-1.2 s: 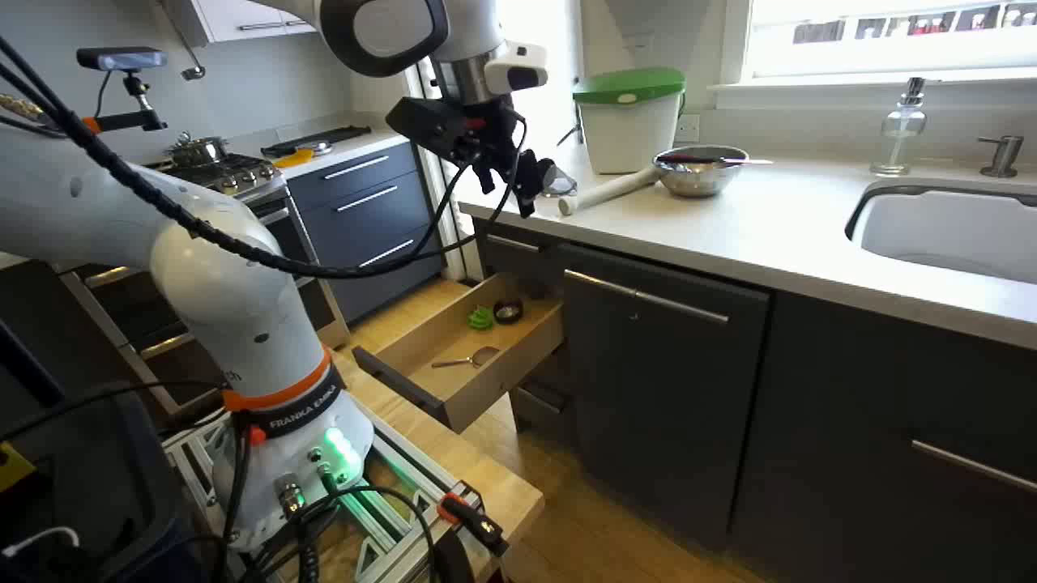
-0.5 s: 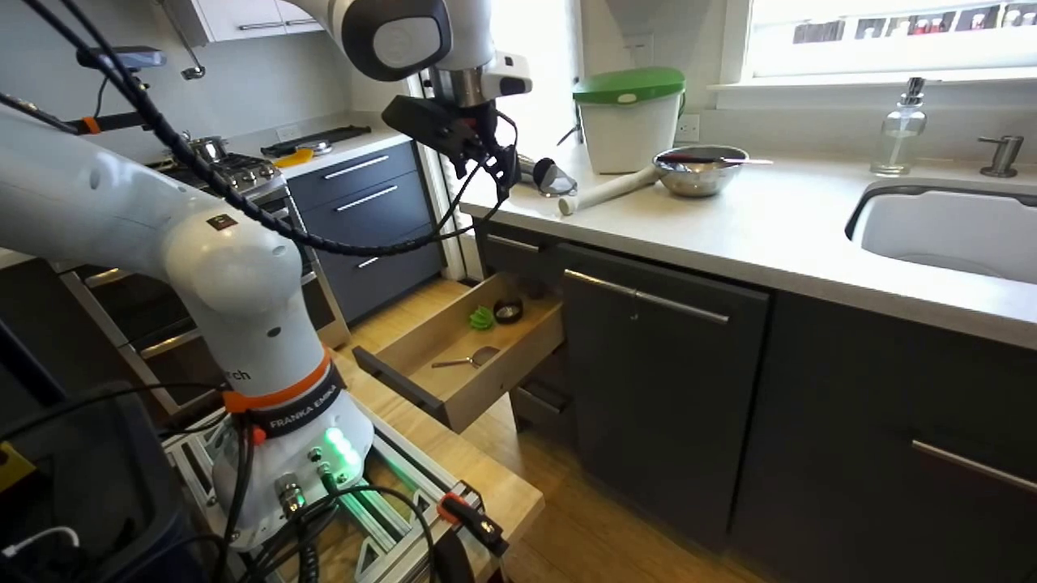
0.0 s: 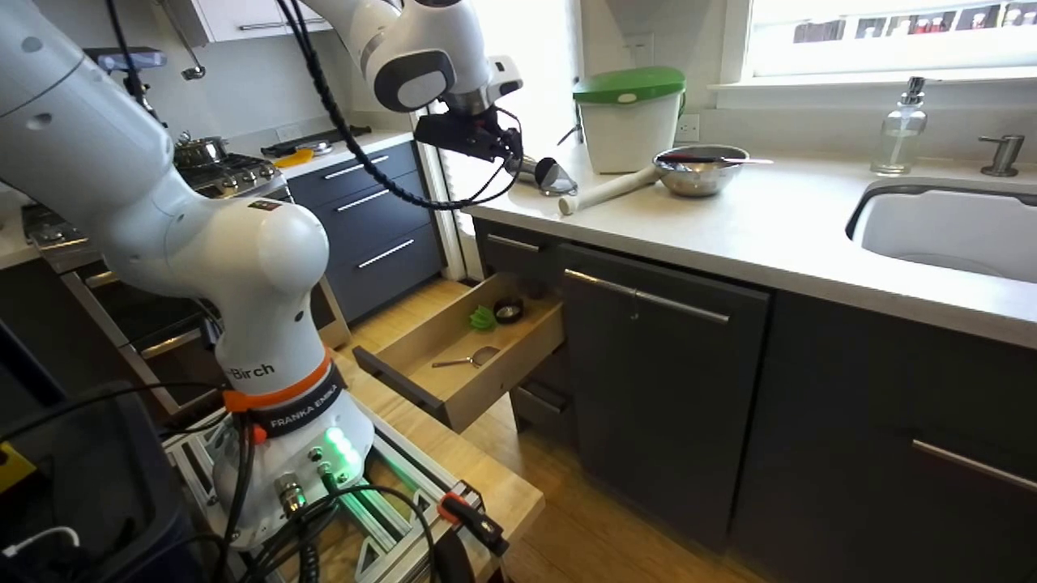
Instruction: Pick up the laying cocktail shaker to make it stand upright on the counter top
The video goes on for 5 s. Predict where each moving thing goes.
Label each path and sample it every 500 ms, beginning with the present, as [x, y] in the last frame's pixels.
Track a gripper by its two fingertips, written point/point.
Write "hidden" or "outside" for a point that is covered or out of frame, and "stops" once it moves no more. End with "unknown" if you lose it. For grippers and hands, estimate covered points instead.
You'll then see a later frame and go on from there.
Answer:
steel cocktail shaker: [540, 173] [540, 173] [540, 173] [540, 173] [540, 173] [540, 173] [540, 173] [539, 173] [540, 169] [547, 154] [553, 139]
gripper: [509, 166]/[471, 155] [521, 164]/[484, 154] [526, 176]/[496, 160] [529, 165]/[502, 147] [548, 148]/[520, 131] [541, 154]/[516, 134] [543, 165]/[519, 145] [537, 169]/[518, 153] [531, 161]/[524, 155] [534, 145]/[532, 143] [542, 136]/[539, 135]

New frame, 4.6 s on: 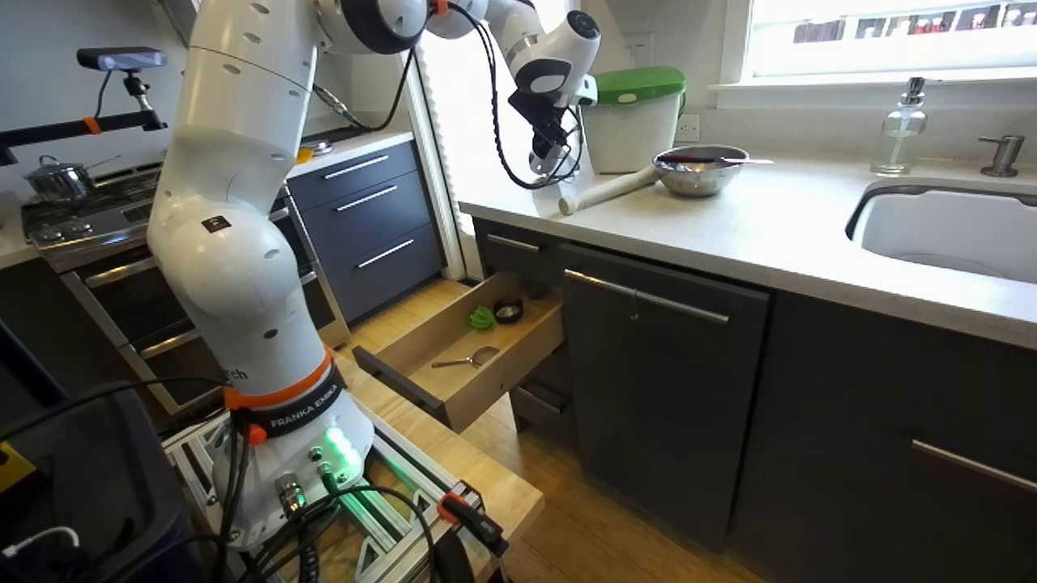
steel cocktail shaker: [549, 149] [555, 137] [561, 131] [564, 139] [567, 145] stops
gripper: [537, 143]/[535, 141] [541, 132]/[538, 131] [549, 126]/[545, 126] [553, 140]/[550, 141] [554, 142]/[551, 143] [552, 147]/[549, 148] [558, 146]/[544, 149] [569, 115]/[536, 125] [543, 100]/[508, 105] [525, 37]/[489, 43] [543, 15]/[504, 26]

